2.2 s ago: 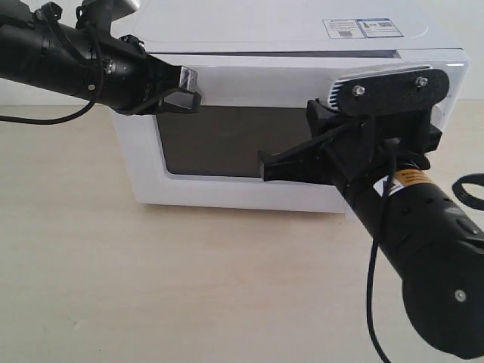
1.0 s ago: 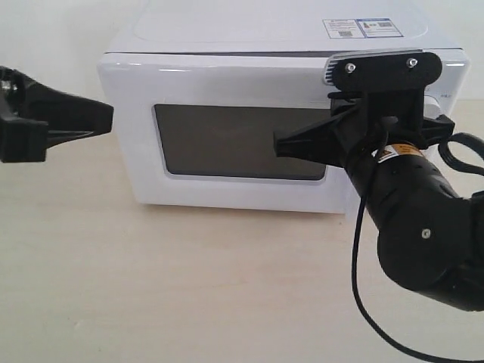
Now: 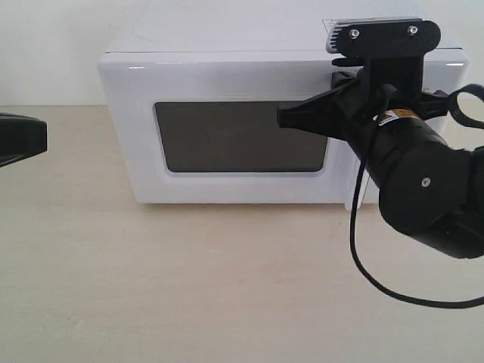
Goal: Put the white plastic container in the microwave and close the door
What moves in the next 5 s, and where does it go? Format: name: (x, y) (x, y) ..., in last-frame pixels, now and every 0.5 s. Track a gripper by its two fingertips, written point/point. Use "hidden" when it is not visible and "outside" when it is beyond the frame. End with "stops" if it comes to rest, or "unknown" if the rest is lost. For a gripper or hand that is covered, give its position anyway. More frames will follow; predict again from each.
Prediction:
robot's right gripper: (338, 79)/(339, 79) (343, 156)/(344, 156) (385, 164)/(385, 164) (391, 157)/(391, 157) outside outside outside outside outside outside outside

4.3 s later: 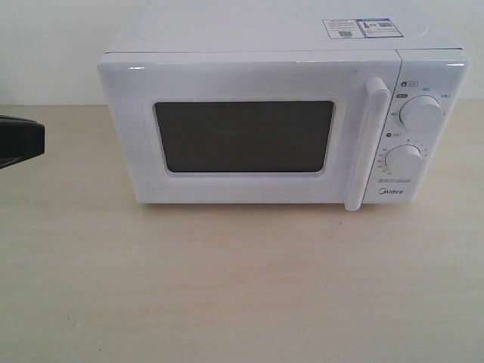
robot's left gripper: (43, 137)/(46, 139) (43, 137)/(46, 139) (43, 137)/(46, 139) (43, 137)/(46, 139) (43, 137)/(46, 139) outside outside outside outside outside outside

